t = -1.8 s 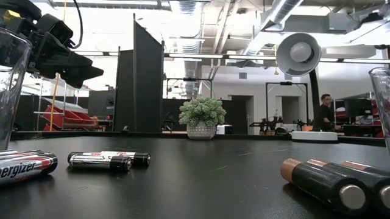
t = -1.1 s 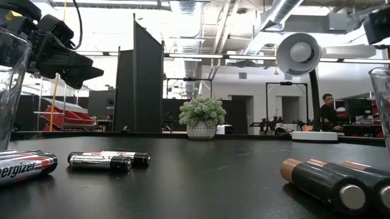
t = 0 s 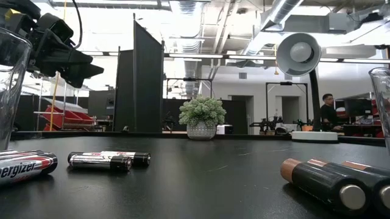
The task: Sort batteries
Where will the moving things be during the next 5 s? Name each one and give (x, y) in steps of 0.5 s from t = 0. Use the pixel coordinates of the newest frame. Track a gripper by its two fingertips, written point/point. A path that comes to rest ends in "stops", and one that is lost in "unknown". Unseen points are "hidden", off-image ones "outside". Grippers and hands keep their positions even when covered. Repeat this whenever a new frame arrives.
black and copper Duracell battery: (373, 175) (373, 175) (373, 175) (373, 175) hidden hidden hidden hidden hidden (381, 170) (343, 143)
right black gripper: outside outside outside (378, 170)/(362, 160) (378, 176)/(366, 165) (383, 181)/(377, 170) (389, 178)/(388, 169) (389, 178)/(389, 169) (387, 179)/(382, 169) (384, 180)/(373, 169) (321, 148)/(314, 142)

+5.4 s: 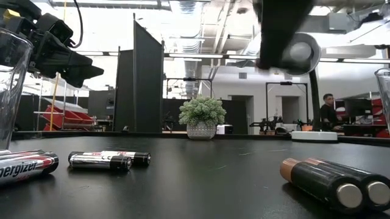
right black gripper: (269, 69)/(261, 68) outside outside outside outside outside outside outside outside (302, 84)/(285, 93) (377, 148)/(332, 146)

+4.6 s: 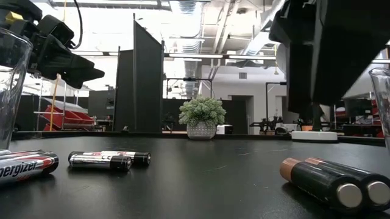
black and copper Duracell battery: (349, 181) (349, 181) (349, 181) (349, 181) (345, 179) (338, 175) (340, 174) (351, 173) (364, 171) (365, 171) (359, 160)
black and copper Duracell battery: (324, 184) (324, 184) (324, 184) (324, 184) (323, 184) (318, 183) (312, 182) (328, 181) (356, 179) stops
right black gripper: (324, 105)/(297, 113) (389, 159)/(340, 154) (389, 184)/(363, 169) (384, 189)/(372, 172) (369, 187)/(367, 171) (343, 182)/(350, 170) (322, 179)/(342, 168) (326, 176)/(347, 168) (340, 175)/(352, 166) (342, 174)/(350, 166) (336, 164)/(343, 157)

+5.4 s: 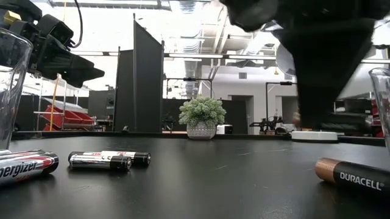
black and copper Duracell battery: (333, 122) (277, 38) (279, 32) hidden hidden hidden hidden hidden hidden hidden hidden
left black gripper: (80, 87)/(104, 74) (80, 87)/(104, 74) (80, 87)/(104, 74) (80, 87)/(104, 74) (80, 87)/(104, 74) (80, 87)/(104, 74) (80, 86)/(103, 71) (81, 83)/(102, 67) stops
right black gripper: (312, 129)/(317, 125) (258, 41)/(254, 51) (256, 33)/(259, 50) outside outside outside outside outside (290, 49)/(266, 15) (363, 137)/(326, 119) (345, 191)/(344, 170)

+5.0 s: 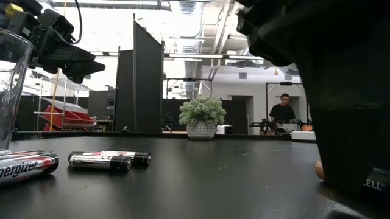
right black gripper: (345, 191)/(344, 170) (359, 189)/(354, 171) (367, 187)/(360, 172) outside outside outside outside (271, 16)/(240, 12) outside outside outside

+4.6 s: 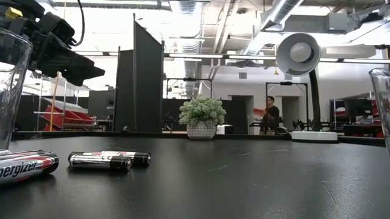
clear drinking glass: (11, 89) (11, 89) (11, 89) (11, 89) (11, 89) (11, 89) (11, 89) (11, 89) (13, 88) (19, 86) (22, 87)
left black gripper: (80, 85)/(104, 72) (80, 85)/(104, 72) (80, 85)/(104, 72) (81, 84)/(96, 66) (81, 84)/(95, 65) (81, 86)/(96, 70) (88, 88)/(107, 81) (94, 91)/(118, 93) (104, 98)/(131, 107) (122, 120)/(148, 127) (122, 115)/(143, 117)

